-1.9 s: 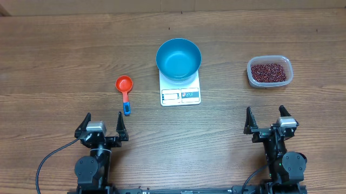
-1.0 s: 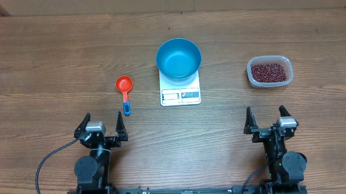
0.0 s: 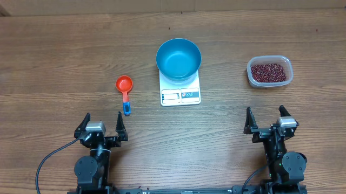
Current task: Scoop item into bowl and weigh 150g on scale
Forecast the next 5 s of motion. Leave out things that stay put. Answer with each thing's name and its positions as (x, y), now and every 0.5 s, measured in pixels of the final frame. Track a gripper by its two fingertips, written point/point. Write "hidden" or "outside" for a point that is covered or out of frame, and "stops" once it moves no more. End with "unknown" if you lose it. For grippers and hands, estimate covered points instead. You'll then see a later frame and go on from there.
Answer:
robot's left gripper: (91, 114)/(119, 113) (91, 114)/(119, 113) (91, 114)/(119, 113) (91, 114)/(119, 113) (93, 116)/(122, 115) (85, 120)/(117, 120) (85, 114)/(117, 113) (87, 103)/(118, 102) (91, 99)/(120, 97) (92, 96)/(121, 93) (95, 93)/(125, 91)

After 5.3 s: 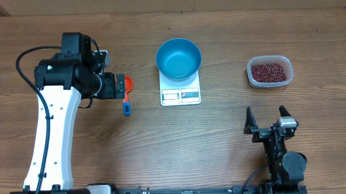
robot's left gripper: (95, 92)/(125, 90) (96, 92)/(125, 90) (100, 93)/(128, 91) (101, 94)/(128, 92) (100, 93)/(126, 91) (98, 87)/(124, 86) (98, 86)/(124, 85) (98, 82)/(124, 81) (101, 86)/(126, 85) (98, 84)/(123, 83) (96, 84)/(121, 83)

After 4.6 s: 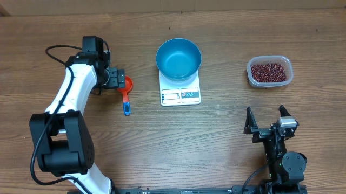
robot's left gripper: (96, 85)/(121, 83) (96, 82)/(121, 82) (99, 83)/(123, 83) (100, 83)/(124, 83) (101, 86)/(125, 86) (101, 86)/(125, 86) (101, 86)/(125, 86) (101, 85)/(125, 85) (104, 85)/(122, 85) (108, 85)/(119, 85) (112, 85)/(117, 85)

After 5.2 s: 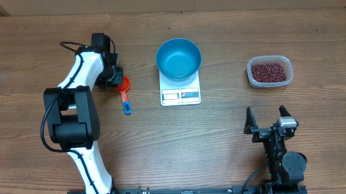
red scoop with blue handle tip: (124, 92) (124, 91) (124, 94) (115, 81) (117, 93) (123, 98) (132, 99) stops
robot's left gripper: (113, 85)/(117, 85) (115, 85)/(115, 85) (115, 87)/(115, 87) (102, 72)/(102, 72) (102, 92)/(102, 92) (107, 100)/(107, 100) (115, 100)/(115, 100) stops

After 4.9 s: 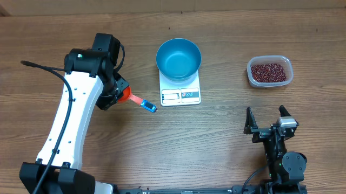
red scoop with blue handle tip: (134, 98) (134, 98) (134, 99) (134, 97) (136, 97) (137, 97) (137, 97) (138, 96) (146, 89) (153, 82) (169, 79)
robot's left gripper: (114, 100)/(115, 100) (114, 100)/(114, 100) (115, 100)/(115, 100) (115, 100)/(115, 100) (118, 101)/(118, 101) (118, 101)/(118, 101) (118, 101)/(118, 101) (118, 102)/(118, 101) (118, 102)/(118, 101) (128, 94)/(128, 94) (153, 86)/(153, 86)
robot's right gripper: (249, 109)/(279, 107) (249, 109)/(279, 107) (249, 109)/(279, 107) (249, 109)/(279, 107) (248, 109)/(278, 106) (231, 118)/(257, 105) (234, 116)/(257, 104) (233, 109)/(254, 97) (213, 93)/(223, 81) (213, 87)/(215, 85) (198, 82)/(201, 89)

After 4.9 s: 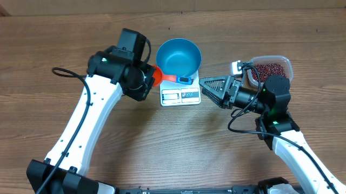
red scoop with blue handle tip: (166, 78) (181, 82) (182, 83) (187, 83) (192, 83) (192, 83) (192, 82) (191, 82) (196, 85) (202, 89) (229, 95)
robot's left gripper: (150, 86)/(150, 85) (166, 91)/(166, 91) (169, 92)/(169, 92) (170, 93)/(170, 93) (178, 93)/(178, 93) (177, 92)/(177, 92) (177, 92)/(177, 92) (173, 100)/(180, 83) (170, 108)/(181, 80) (162, 106)/(180, 82) (152, 98)/(178, 84)
robot's right gripper: (200, 82)/(203, 89) (196, 80)/(200, 88) (195, 80)/(200, 85) (195, 81)/(199, 85) (195, 81)/(199, 85) (196, 82)/(198, 83) (197, 82)/(198, 83) (197, 82)/(197, 82) (200, 86)/(200, 86) (206, 90)/(206, 90) (233, 96)/(233, 96)

